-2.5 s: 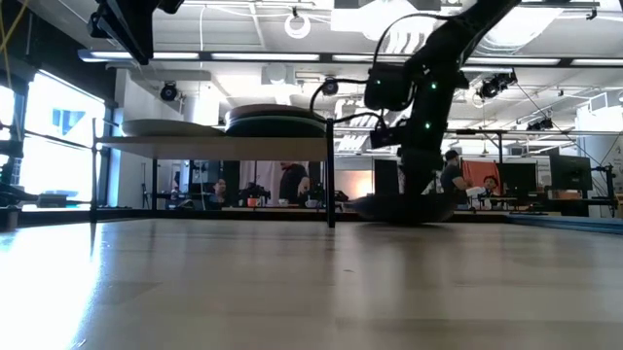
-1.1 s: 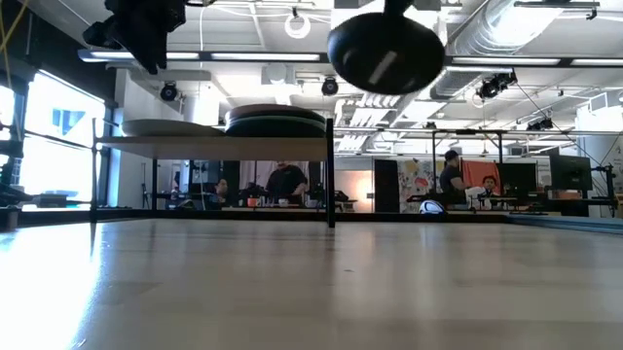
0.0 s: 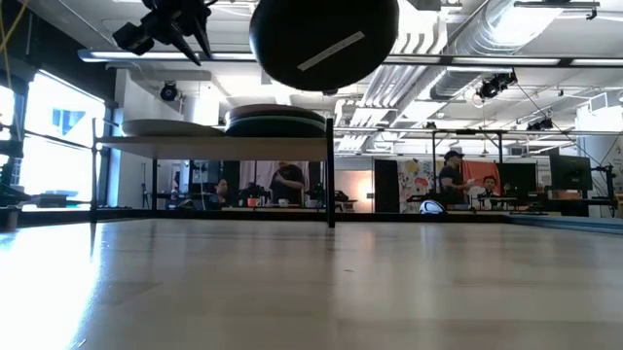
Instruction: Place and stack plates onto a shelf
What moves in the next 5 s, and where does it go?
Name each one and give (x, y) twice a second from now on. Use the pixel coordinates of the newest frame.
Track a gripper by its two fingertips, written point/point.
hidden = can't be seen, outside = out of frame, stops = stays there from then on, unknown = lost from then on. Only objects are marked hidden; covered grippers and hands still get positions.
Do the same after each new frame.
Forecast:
black plate: (324, 31) (317, 28) (318, 29) (319, 30) (315, 29) (309, 28) (305, 28) (288, 45) (263, 64) (238, 79) (217, 92)
robot's left gripper: (199, 67)/(208, 61) (237, 73)/(245, 66) (242, 74)/(249, 68) (248, 72)/(255, 65) (249, 72)/(256, 65) (250, 70)/(255, 65) (253, 69)/(253, 68) (251, 73)/(252, 72) (228, 94)/(228, 93) (210, 90)/(210, 90) (169, 97)/(170, 97)
robot's right gripper: (374, 1)/(374, 1) (370, 0)/(370, 0) (369, 1)/(369, 1) (371, 3)/(371, 3) (361, 4)/(361, 4) (354, 1)/(354, 1) (349, 2)/(349, 2) (353, 3)/(345, 8) (352, 7)/(348, 14) (357, 44)/(352, 45) (365, 67)/(361, 69)

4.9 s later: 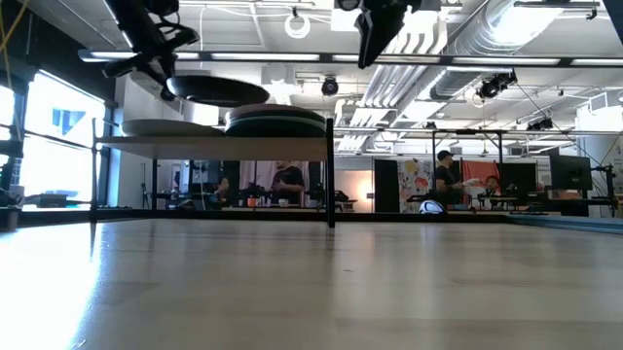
black plate: (218, 91) (213, 93) (217, 83) (195, 95) (173, 107) (173, 112) (172, 117) (170, 124) (171, 125) stops
robot's left gripper: (179, 94)/(179, 94) (171, 96)/(172, 95) (173, 87)/(174, 87) (116, 76)/(117, 76) (122, 96)/(123, 96) (125, 106)/(126, 106) (121, 106)/(129, 106) (123, 107)/(134, 107) (104, 106)/(115, 107) (109, 117)/(118, 118) (108, 108)/(117, 109)

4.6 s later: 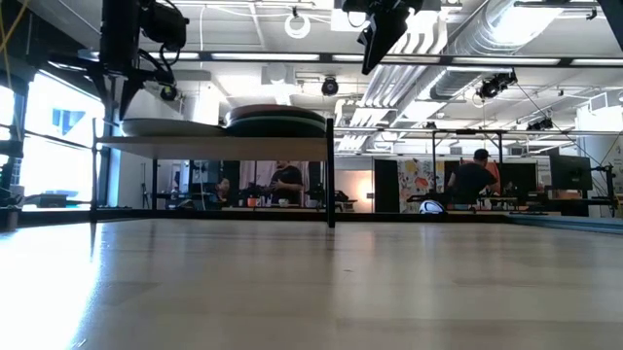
robot's left gripper: (110, 117)/(119, 119) (107, 105)/(116, 105) (115, 89)/(122, 87) (100, 96)/(106, 92) (172, 79)/(176, 74) (220, 80)/(224, 73) (222, 88)/(226, 82) (221, 88)/(226, 82) (221, 88)/(226, 82) (216, 82)/(220, 74) (210, 75)/(214, 67)
robot's right gripper: (368, 69)/(364, 73) (365, 67)/(362, 72) (419, 90)/(416, 102) (464, 107)/(471, 119) (606, 135)/(620, 142) outside outside outside outside outside (518, 110)/(518, 110)

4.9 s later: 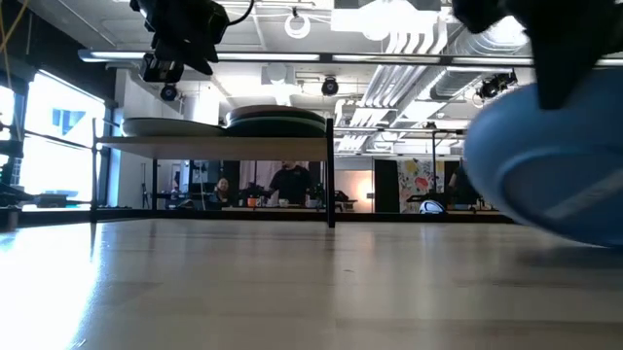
blue plate: (579, 158) (493, 117) (406, 76) (345, 16) (338, 14) (335, 18) (331, 22) (327, 24) (323, 26) (312, 34) (296, 45)
robot's left gripper: (210, 76)/(214, 67) (210, 75)/(214, 67) (209, 75)/(216, 67) (212, 71)/(220, 64) (222, 61)/(230, 53) (239, 60)/(246, 52) (253, 68)/(260, 59) (252, 68)/(259, 59) (256, 67)/(257, 65) (255, 66)/(256, 65) (258, 74)/(259, 73)
robot's right gripper: (551, 113)/(551, 113) (454, 81)/(454, 81) (439, 24)/(439, 24) outside outside outside outside (393, 1)/(393, 1) (395, 12)/(395, 12) (400, 19)/(389, 20) (422, 32)/(403, 34)

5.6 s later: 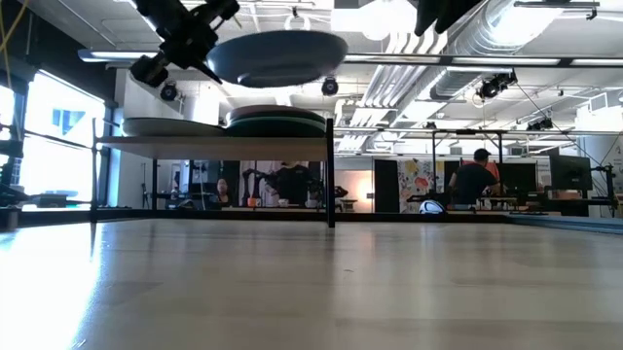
blue plate: (276, 58) (221, 67) (187, 83) (180, 101) (176, 113) (175, 116) (174, 115) (173, 113) (174, 119) stops
robot's left gripper: (223, 84)/(223, 84) (179, 73)/(180, 73) (146, 81)/(146, 81) (123, 95)/(124, 95) (130, 106)/(131, 106) (132, 112)/(133, 112) (129, 111)/(139, 109) (121, 98)/(131, 95) (104, 102)/(115, 100) (98, 111)/(109, 111) (108, 119)/(119, 119)
robot's right gripper: (435, 31)/(419, 33) (433, 33)/(417, 34) (435, 34)/(419, 35) (441, 36)/(425, 38) (447, 39)/(430, 41) (449, 40)/(432, 42) (448, 40)/(432, 42) (444, 38)/(428, 40) (439, 38)/(424, 40) stops

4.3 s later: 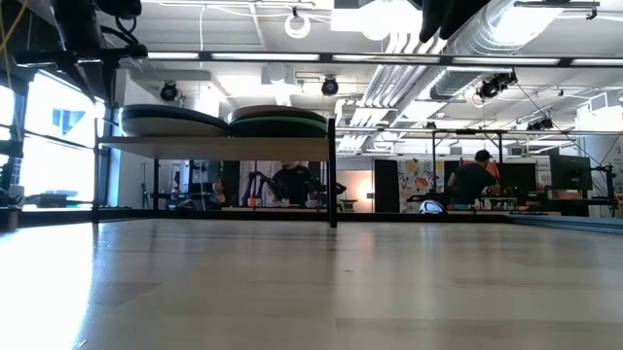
robot's left gripper: (98, 106)/(109, 105) (103, 117)/(114, 116) (115, 125)/(125, 125) (116, 109)/(127, 107) (130, 69)/(138, 62) (103, 58)/(107, 47) (66, 59)/(61, 46) (0, 84)/outside outside outside outside
robot's right gripper: (439, 38)/(424, 40) (439, 38)/(424, 40) (438, 37)/(423, 40) (435, 36)/(420, 38) (427, 29)/(414, 34) (422, 4)/(416, 19) outside outside outside (407, 12)/(403, 31) (402, 13)/(398, 31)

